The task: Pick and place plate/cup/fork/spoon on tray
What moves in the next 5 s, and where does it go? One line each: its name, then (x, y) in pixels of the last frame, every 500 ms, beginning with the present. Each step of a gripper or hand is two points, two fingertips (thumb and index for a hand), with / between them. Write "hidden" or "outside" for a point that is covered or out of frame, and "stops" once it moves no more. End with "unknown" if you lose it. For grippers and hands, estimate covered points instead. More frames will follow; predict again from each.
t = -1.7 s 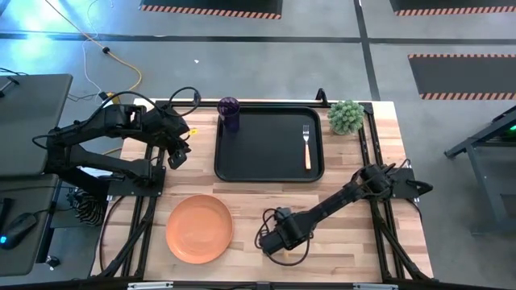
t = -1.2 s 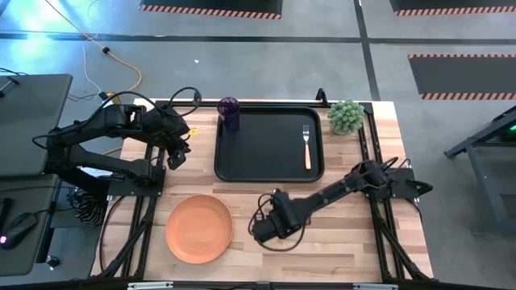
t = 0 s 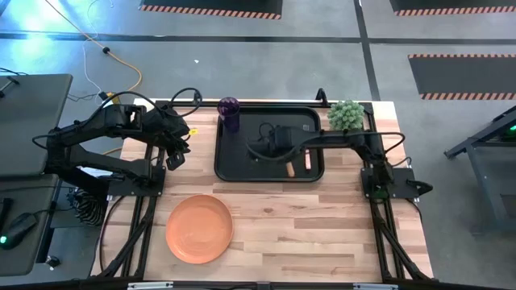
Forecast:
spoon with wooden handle: (285, 155) (290, 138) (302, 136) (313, 143) (305, 145) (301, 146) stops
robot's left gripper: (188, 146)/(189, 150) (188, 146)/(189, 150) (187, 142)/(189, 146) (191, 136)/(193, 140) stops
robot's right gripper: (284, 155)/(285, 155) (290, 136)/(290, 136) (295, 129)/(295, 129) (312, 142)/(312, 142) (302, 144)/(302, 144) (297, 147)/(297, 147) (296, 150)/(297, 150) stops

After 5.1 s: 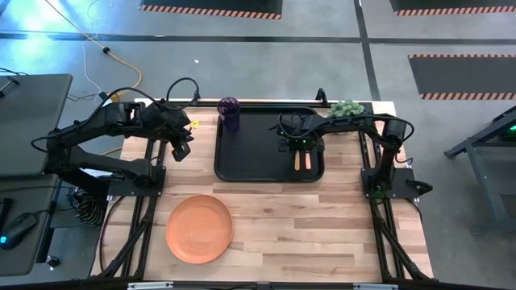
robot's left gripper: (190, 133)/(192, 137) (190, 133)/(192, 137) (190, 133)/(192, 137) (190, 133)/(192, 137) (190, 133)/(192, 137) (189, 138)/(192, 146) (190, 155)/(193, 163) (200, 174)/(202, 182) (199, 189)/(200, 197) (200, 190)/(202, 198) (200, 193)/(202, 201)
robot's right gripper: (295, 152)/(298, 152) (295, 153)/(300, 153) (294, 152)/(299, 152) (294, 149)/(299, 149) (281, 145)/(287, 145) (271, 164)/(276, 163) (270, 174)/(276, 172) (280, 160)/(286, 157) (286, 155)/(291, 151) stops

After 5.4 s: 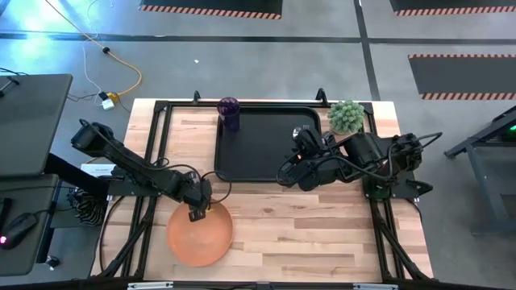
orange plate: (200, 231) (218, 230) (238, 215) (258, 178) (264, 157) (264, 157) (264, 151) stops
robot's left gripper: (201, 197)/(202, 201) (205, 203)/(205, 203) (218, 193)/(218, 193) (231, 163)/(231, 163) (235, 153)/(235, 153) (236, 151)/(236, 151) (235, 146)/(235, 146) stops

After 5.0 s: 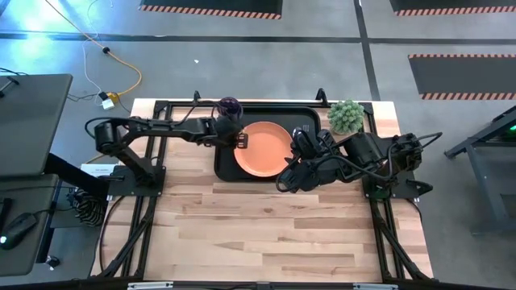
robot's left gripper: (234, 144)/(236, 144) (234, 138)/(235, 139) (216, 155)/(216, 157) (202, 173)/(201, 174) (195, 175)/(194, 177) (201, 181)/(200, 182) (201, 178)/(201, 179) (201, 178)/(201, 179) (201, 178)/(201, 179) (201, 178)/(201, 179) (202, 174)/(202, 175)
robot's right gripper: (286, 159)/(291, 153) (285, 158)/(290, 153) (277, 161)/(282, 156) (271, 153)/(277, 149) (272, 146)/(277, 142) (274, 143)/(280, 139) (314, 117)/(318, 112) (362, 108)/(362, 100) (364, 126)/(364, 119) (342, 158)/(341, 151) (338, 163)/(337, 158)

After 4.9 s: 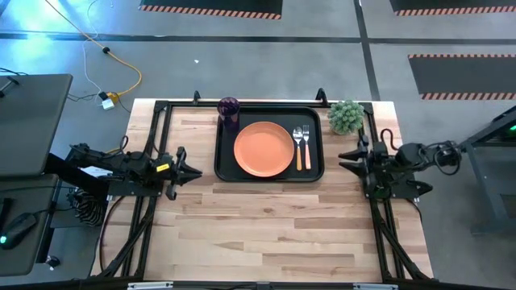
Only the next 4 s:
human hand: outside outside outside outside outside outside (0, 227)/(7, 222) (2, 229)/(16, 222) (3, 230)/(19, 222)
robot's right gripper: (339, 163)/(338, 157) (330, 169)/(330, 164) (326, 175)/(326, 170) stops

